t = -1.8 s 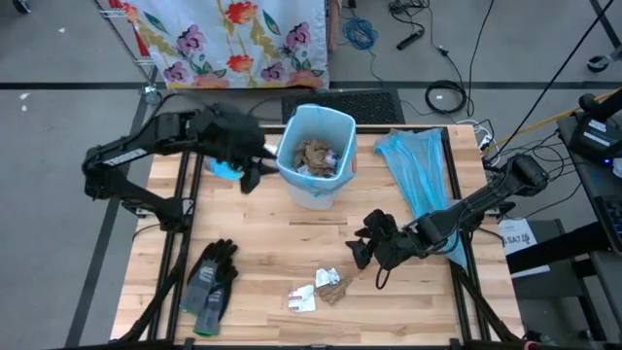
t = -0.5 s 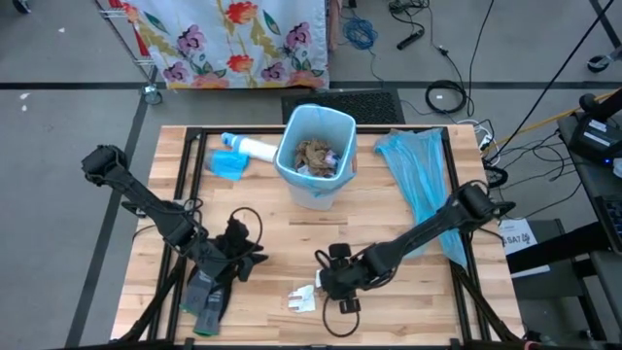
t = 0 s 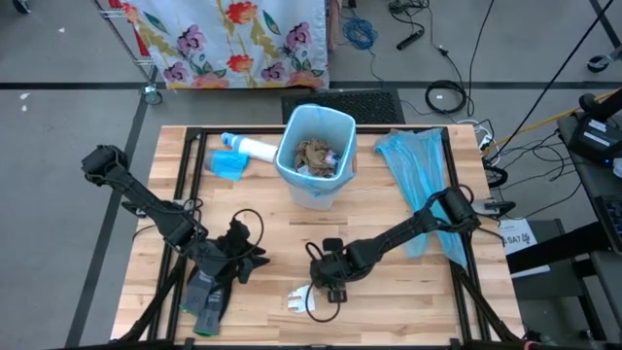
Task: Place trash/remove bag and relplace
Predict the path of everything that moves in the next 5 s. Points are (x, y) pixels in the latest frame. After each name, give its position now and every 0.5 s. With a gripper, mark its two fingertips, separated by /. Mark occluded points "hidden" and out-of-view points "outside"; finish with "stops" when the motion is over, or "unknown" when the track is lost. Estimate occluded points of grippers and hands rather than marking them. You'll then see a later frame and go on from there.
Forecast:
crumpled brown paper: hidden hidden (334, 286) (334, 286) (334, 286) (334, 286) (334, 286) (334, 286) (334, 286) (336, 284) (343, 276)
robot's left gripper: (266, 253)/(269, 262) (268, 253)/(272, 260) (272, 242)/(276, 249) (275, 230)/(279, 238) (277, 222)/(281, 231) (279, 209)/(283, 218) (286, 209)/(288, 218) (286, 233)/(287, 242) (290, 245)/(292, 253) stops
robot's right gripper: (325, 278)/(325, 271) (332, 273)/(332, 272) (328, 225)/(328, 225) (324, 136)/(324, 136) (319, 141)/(326, 133) (359, 159)/(366, 148) (378, 213)/(386, 201) (383, 258)/(391, 247) (357, 288)/(356, 273) (341, 288)/(338, 275) (348, 280)/(348, 280)

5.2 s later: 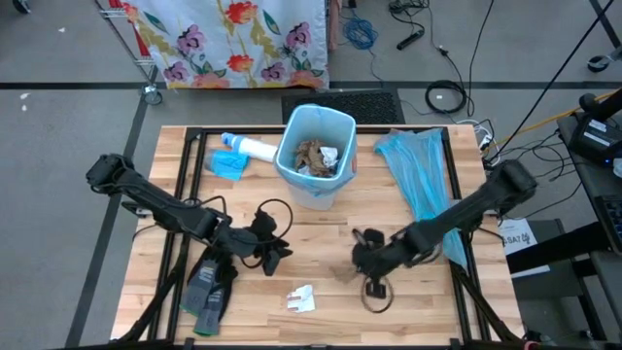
crumpled brown paper: (346, 272) (340, 201) (333, 159) (326, 162) stops
robot's left gripper: (289, 246)/(292, 253) (290, 242)/(293, 250) (292, 233)/(295, 240) (293, 232)/(295, 240) (295, 235)/(297, 243) (296, 254)/(297, 265) (297, 282)/(300, 292) (296, 288)/(299, 297) (297, 294)/(297, 295) (297, 292)/(297, 292) (303, 297)/(305, 302)
robot's right gripper: (357, 271)/(357, 271) (363, 211)/(363, 211) (343, 140)/(343, 140) (330, 143)/(337, 134) (369, 162)/(377, 151) (394, 197)/(402, 186) (402, 229)/(409, 216) (404, 254)/(412, 243) (394, 260)/(401, 249) (391, 263)/(398, 251) (387, 269)/(394, 257)

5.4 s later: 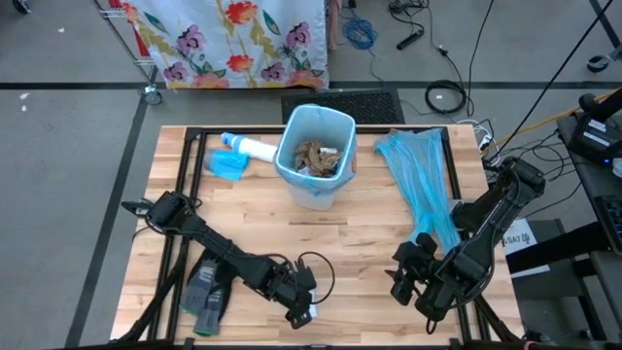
robot's left gripper: (303, 292)/(308, 307) (303, 291)/(305, 314) (302, 292)/(303, 314) (304, 295)/(305, 300) (306, 286)/(306, 286) (306, 281)/(306, 281) (301, 274)/(301, 274) (282, 266)/(282, 266) (264, 270)/(264, 270) (255, 276)/(255, 276) (251, 280)/(251, 280)
robot's right gripper: (386, 270)/(393, 258) (385, 271)/(392, 260) (384, 274)/(391, 262) (384, 274)/(390, 262) (384, 274)/(391, 262) (383, 276)/(389, 263) (379, 281)/(385, 269) (349, 301)/(354, 287) (312, 305)/(313, 292) (301, 297)/(302, 283) (299, 291)/(300, 290)

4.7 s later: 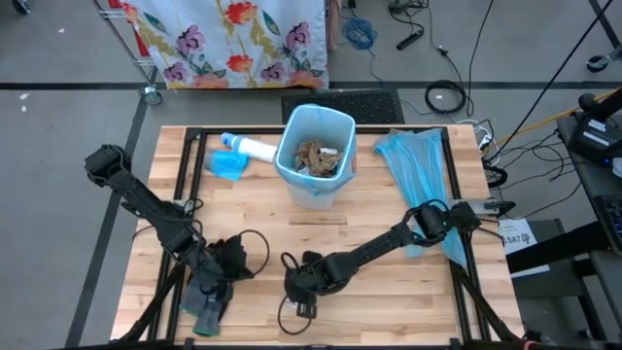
flat white wrapper: (303, 297) (305, 294) (307, 288) hidden hidden hidden hidden hidden hidden (307, 179) hidden
robot's left gripper: (253, 278)/(253, 278) (251, 280)/(251, 280) (250, 278)/(250, 278) (250, 277)/(250, 279) (254, 281)/(253, 283) (254, 281)/(253, 283) (254, 282)/(253, 283) (256, 283)/(256, 285) (270, 263)/(270, 264) (277, 250)/(277, 252) (283, 231)/(283, 232)
robot's right gripper: (300, 298)/(302, 285) (299, 285)/(299, 285) (306, 272)/(306, 272) (315, 262)/(316, 255) (317, 285)/(314, 264) (309, 282)/(307, 257) (311, 280)/(311, 264) (313, 273)/(313, 273) (300, 251)/(300, 251) (303, 195)/(303, 195) (305, 123)/(305, 123)

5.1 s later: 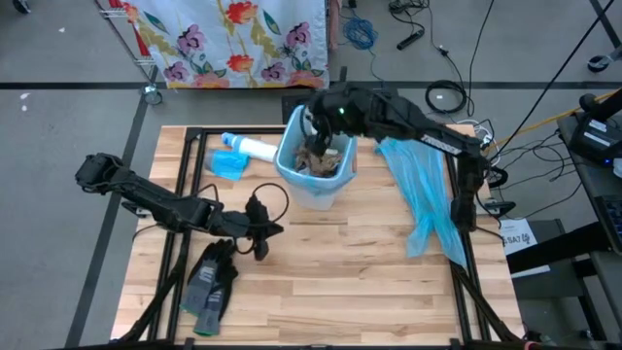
robot's left gripper: (283, 229)/(283, 231) (283, 222)/(284, 223) (283, 212)/(284, 213) (264, 190)/(265, 191) (250, 173)/(251, 174) (250, 171)/(251, 172) (249, 165)/(250, 166) (248, 159)/(248, 160) (251, 161)/(251, 162) stops
robot's right gripper: (308, 117)/(308, 116) (313, 130)/(318, 119) (323, 139)/(328, 125) (350, 136)/(357, 124) (369, 152)/(381, 143) (368, 193)/(381, 190) (367, 185)/(373, 184) (359, 169)/(363, 167) (351, 166)/(354, 165) (354, 151)/(354, 151) (348, 124)/(348, 124)

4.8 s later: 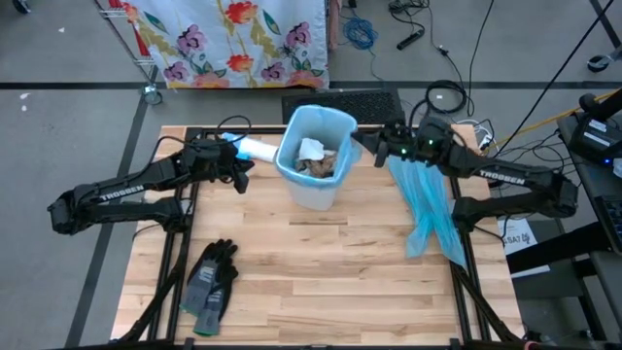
crumpled white paper: (328, 156) (328, 157) (327, 165) (325, 173) (328, 175) (332, 178) (335, 186) hidden hidden hidden (335, 169)
crumpled brown paper: (326, 165) (325, 166) (321, 175) (318, 183) (321, 185) (327, 190) (326, 196) (319, 199) (320, 196) (330, 189) (336, 184)
flat white wrapper: (311, 150) (312, 152) (311, 157) (311, 163) (314, 166) (318, 171) (319, 177) (321, 183) (320, 183) (317, 177) (316, 174)
white plastic trash bin: (316, 157) (316, 157) (315, 163) (314, 168) (316, 171) (321, 176) (323, 180) (319, 187) (320, 186) (326, 177) (329, 172)
blue bin liner: (318, 147) (316, 146) (315, 153) (314, 159) (316, 162) (321, 167) (325, 175) (320, 181) (320, 180) (326, 171) (329, 166)
robot's left gripper: (253, 164)/(254, 165) (254, 163)/(255, 164) (254, 162)/(255, 163) (268, 157)/(269, 159) (287, 165)/(288, 166) (292, 169)/(292, 171) stops
robot's right gripper: (351, 134)/(351, 134) (336, 125)/(336, 125) (329, 150)/(329, 150) (328, 148)/(328, 148) (325, 147)/(325, 147) (328, 162)/(328, 162) (353, 168)/(353, 168) (344, 191)/(344, 191) (330, 154)/(330, 154) (338, 124)/(338, 124) (339, 135)/(339, 135)

